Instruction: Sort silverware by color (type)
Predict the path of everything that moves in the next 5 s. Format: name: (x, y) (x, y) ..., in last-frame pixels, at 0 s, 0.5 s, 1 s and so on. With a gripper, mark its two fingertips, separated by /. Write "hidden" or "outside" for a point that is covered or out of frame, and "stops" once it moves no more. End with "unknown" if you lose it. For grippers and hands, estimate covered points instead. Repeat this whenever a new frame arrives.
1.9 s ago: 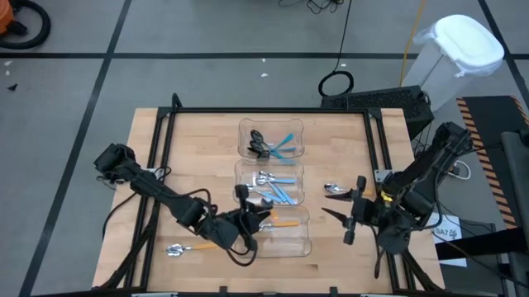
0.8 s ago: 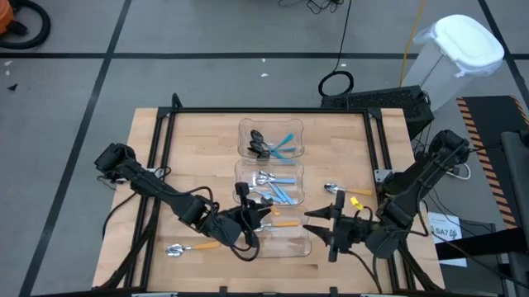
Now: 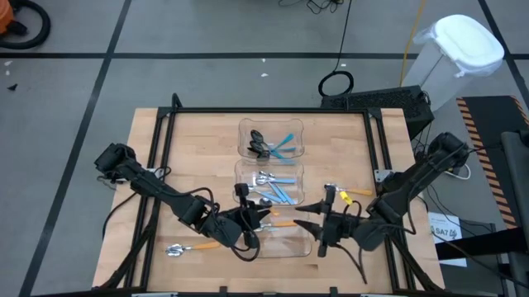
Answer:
orange-handled spoon: (269, 208) (269, 208) (269, 209) (270, 208) (275, 211) (286, 220) (295, 229) (300, 237) (304, 244) stops
robot's left gripper: (272, 207)/(272, 208) (272, 207)/(272, 209) (271, 207)/(271, 209) (272, 207)/(272, 209) (273, 207)/(273, 209) (273, 209)/(273, 212) (274, 213)/(275, 223) (278, 221)/(278, 234) (281, 223)/(280, 239) (285, 228)/(282, 244) (291, 228)/(290, 236)
robot's right gripper: (294, 220)/(295, 209) (281, 213)/(283, 203) (273, 214)/(274, 203) (272, 218)/(273, 207) (273, 213)/(273, 212) (278, 218)/(278, 216) (307, 246)/(306, 244) (313, 250)/(312, 248) (318, 257)/(318, 255) stops

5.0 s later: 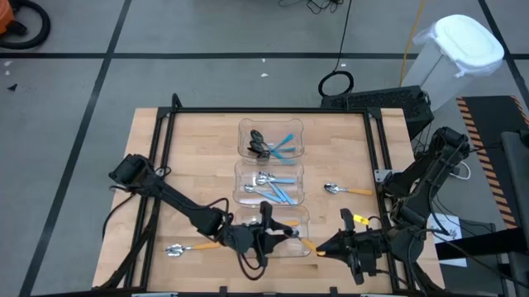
orange-handled spoon: (303, 241) (301, 236) (291, 223) (276, 203) (272, 209) (271, 208) (271, 209) (271, 213) (272, 215) (273, 220) (274, 227)
robot's left gripper: (291, 228)/(290, 236) (288, 229)/(288, 230) (271, 214)/(271, 215) (254, 207)/(254, 208) (252, 214)/(252, 214) (250, 213)/(250, 213) (250, 213)/(250, 214) (250, 214)/(250, 214) (254, 211)/(253, 215) (252, 215)/(251, 223) (245, 223)/(244, 232)
robot's right gripper: (317, 254)/(317, 252) (317, 253)/(317, 250) (315, 238)/(315, 230) (307, 227)/(308, 217) (296, 222)/(296, 212) (294, 214)/(295, 202) (291, 215)/(291, 204) (290, 212)/(290, 209) (291, 215)/(290, 214) (297, 223)/(297, 222) (297, 227)/(296, 226)

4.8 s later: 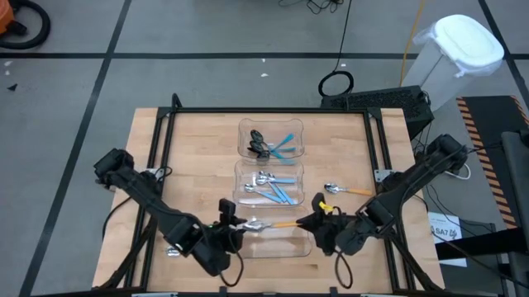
robot's left gripper: (248, 219)/(247, 227) (235, 219)/(234, 227) (234, 219)/(233, 228) (234, 218)/(233, 227) stops
robot's right gripper: (298, 225)/(298, 224) (296, 227)/(296, 226) (291, 227)/(291, 225) (290, 221)/(289, 219) (288, 220)/(287, 218) (286, 223)/(284, 220) (285, 229)/(283, 223) (285, 229)/(282, 222) (300, 221)/(298, 213) (312, 205)/(312, 197) (330, 190)/(332, 183)

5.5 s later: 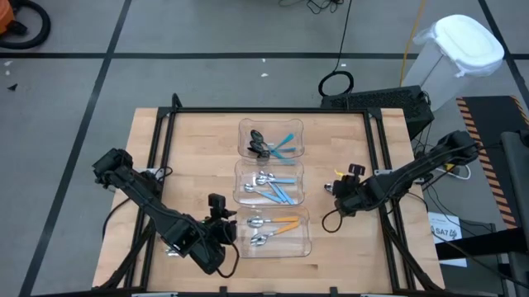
orange-handled spoon: (348, 190) (348, 190) hidden hidden hidden (330, 189) (319, 193) (308, 198) (297, 206) (286, 217) (280, 220)
robot's left gripper: (237, 212)/(237, 221) (237, 212)/(237, 221) (237, 212)/(237, 221) (237, 212)/(237, 221) (237, 212)/(237, 221) (237, 212)/(237, 221) (245, 205)/(246, 214) (256, 201)/(257, 214) (264, 197)/(267, 218) (277, 204)/(278, 226) (278, 214)/(278, 227)
robot's right gripper: (341, 189)/(342, 182) (342, 189)/(344, 183) (343, 189)/(345, 182) (343, 188)/(343, 188) (337, 187)/(337, 187) (329, 186)/(329, 186) (318, 190)/(318, 190) (311, 198)/(311, 198) (300, 204)/(300, 204) (293, 214)/(293, 214) (288, 219)/(288, 219)

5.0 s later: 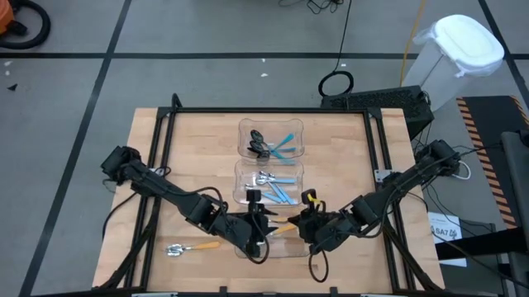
orange-handled spoon: (280, 220) (280, 221) (280, 227) (279, 238) (275, 244) (271, 247) (267, 249) (266, 247) (267, 241) (268, 237) (267, 232)
robot's left gripper: (278, 214)/(278, 227) (279, 219)/(279, 222) (276, 228)/(276, 228) (264, 245)/(264, 245) (252, 252)/(252, 253) (246, 259)/(246, 259) (244, 256)/(244, 256) (243, 254)/(243, 254) (249, 249)/(248, 250) (255, 234)/(250, 243) (247, 227)/(243, 238)
robot's right gripper: (288, 219)/(288, 219) (289, 218)/(289, 218) (290, 225)/(290, 220) (293, 233)/(291, 223) (296, 243)/(292, 229) (291, 246)/(287, 232) (291, 252)/(286, 240) (285, 242)/(284, 237) (286, 240)/(284, 235) (289, 235)/(288, 230) (292, 229)/(291, 224)

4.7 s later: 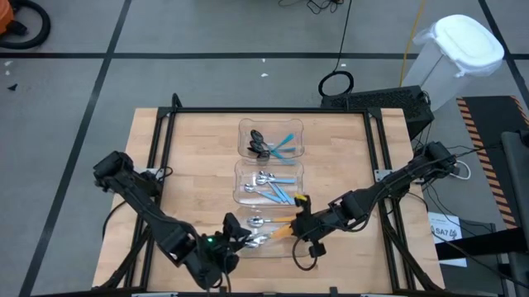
orange-handled spoon: (268, 237) (267, 229) (267, 231) (266, 233) (266, 235) (265, 236) (265, 233) (264, 226) (266, 222) (268, 224) (270, 227)
robot's left gripper: (252, 233)/(248, 243) (246, 223)/(243, 234) (243, 217)/(241, 230) (242, 208)/(242, 221) (240, 210)/(242, 224) (233, 225)/(237, 239) (237, 226)/(241, 239) (218, 193)/(221, 199) (220, 210)/(222, 215) (220, 213)/(221, 219) (220, 218)/(222, 224)

